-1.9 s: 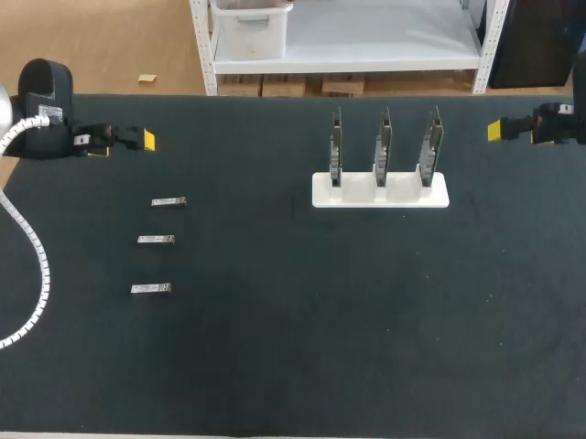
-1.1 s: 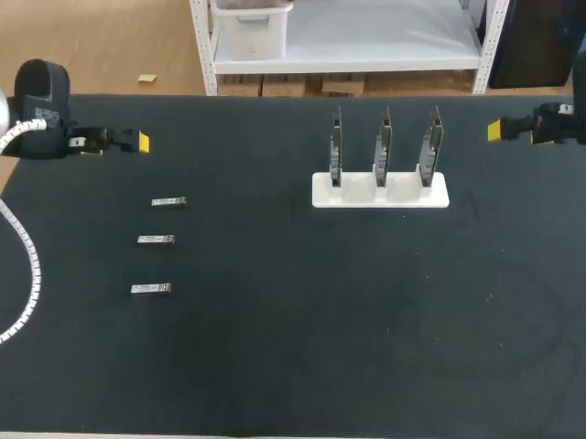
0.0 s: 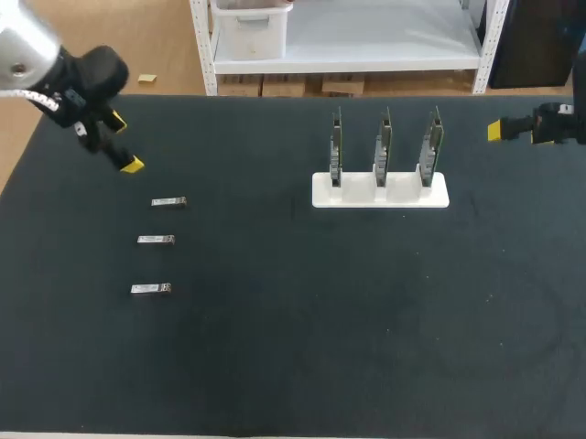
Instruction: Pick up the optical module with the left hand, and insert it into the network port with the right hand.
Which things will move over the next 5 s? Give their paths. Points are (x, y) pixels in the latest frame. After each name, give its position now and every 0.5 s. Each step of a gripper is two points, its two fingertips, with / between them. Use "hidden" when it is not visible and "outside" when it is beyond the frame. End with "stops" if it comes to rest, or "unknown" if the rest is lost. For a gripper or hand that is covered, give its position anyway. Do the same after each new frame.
silver optical module: (168, 201) (168, 201) (168, 201) (168, 201) (168, 201) (169, 201) (169, 201) (169, 200) (164, 170) (163, 95) (192, 39)
robot's left gripper: (120, 130)/(135, 166) (141, 147)/(142, 186) (149, 162)/(148, 200) (152, 175)/(152, 213) (156, 181)/(155, 218) (155, 186)/(155, 223) (158, 188)/(159, 224) (158, 200)/(158, 211) (157, 190)/(158, 194) (150, 100)/(153, 102) (184, 46)/(187, 48)

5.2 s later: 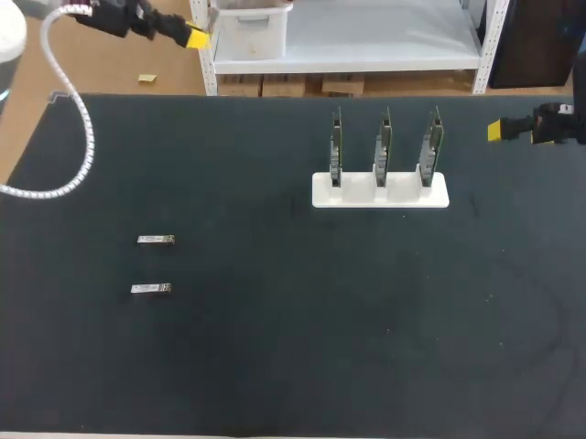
silver optical module: (211, 27) (253, 36) (295, 46) (328, 58) (342, 74) (344, 85) (343, 89) (342, 91) (341, 94) stops
robot's left gripper: (203, 40)/(205, 43) (258, 45)/(259, 49) (302, 56)/(302, 60) (329, 70)/(329, 74) (343, 86)/(343, 90) (342, 97)/(343, 100) (343, 100)/(343, 104) (341, 101)/(341, 105) (342, 104)/(342, 108) (341, 109)/(341, 113) (340, 109)/(341, 113)

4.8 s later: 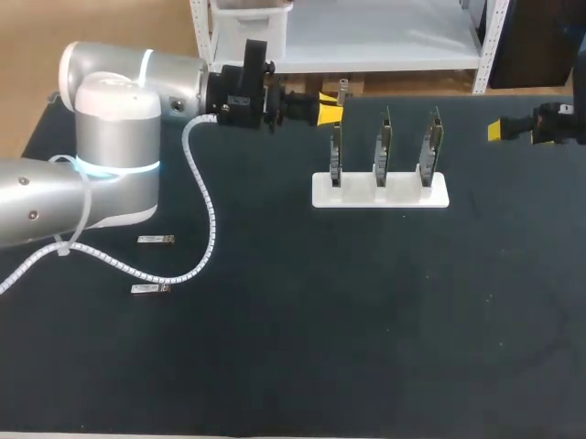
robot's right gripper: (493, 137)/(533, 140) (471, 117)/(508, 104) (426, 98)/(451, 69) (388, 100)/(398, 70) (380, 99)/(378, 76) (370, 105)/(369, 78) (359, 109)/(360, 80) (348, 105)/(348, 77) (343, 108)/(342, 79) (339, 106)/(338, 78) (339, 100)/(338, 83)

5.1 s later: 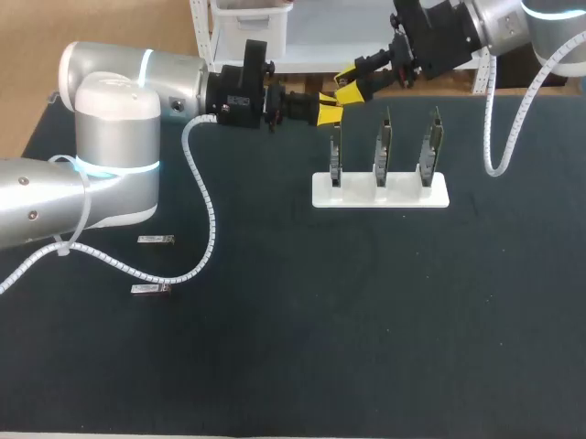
silver optical module: (342, 99) (341, 100) (341, 101) (343, 103) (345, 104) (346, 105) (347, 105) stops
robot's left gripper: (340, 109)/(341, 113) (340, 111)/(340, 114) (339, 100)/(340, 122) (328, 106)/(330, 139) (318, 111)/(320, 146) (321, 121)/(321, 155) (325, 124)/(324, 158) (327, 125)/(325, 160) (322, 123)/(321, 158) stops
robot's right gripper: (339, 98)/(338, 86) (339, 94)/(339, 89) (341, 94)/(341, 90) (342, 94)/(342, 90) (343, 95)/(344, 90) (345, 96)/(346, 92) (347, 96)/(347, 92) stops

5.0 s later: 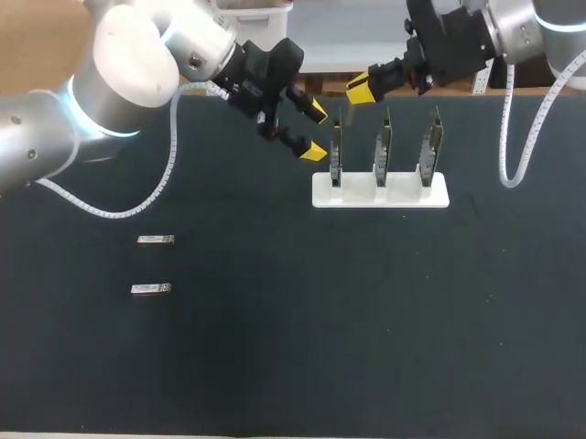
silver optical module: (352, 106) (348, 106) (344, 107) (340, 107) (337, 107) (337, 108) (338, 105) (338, 108) (338, 111) (338, 115) (338, 116)
robot's right gripper: (350, 97)/(351, 93) (349, 95)/(349, 91) (339, 97)/(339, 91) (337, 99)/(337, 94) (335, 99)/(334, 94) (335, 101)/(335, 96) (335, 97)/(334, 92) (336, 100)/(335, 95) (335, 103)/(335, 98) (336, 107)/(336, 102) (335, 111)/(335, 89)

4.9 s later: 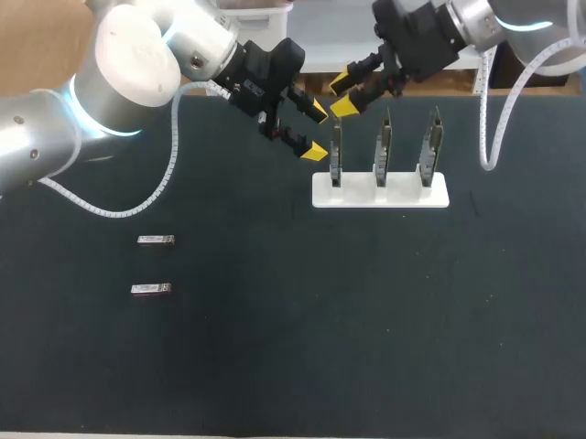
silver optical module: (338, 116) (338, 116) (338, 123) (337, 126) stops
robot's right gripper: (335, 111)/(334, 93) (337, 106)/(336, 95) (334, 108)/(334, 107) (335, 111)/(335, 111) (335, 113)/(335, 112) (335, 114)/(335, 114) (335, 115)/(335, 115) (338, 98)/(338, 98) (379, 99)/(379, 99) (398, 110)/(398, 110) (402, 116)/(402, 115)

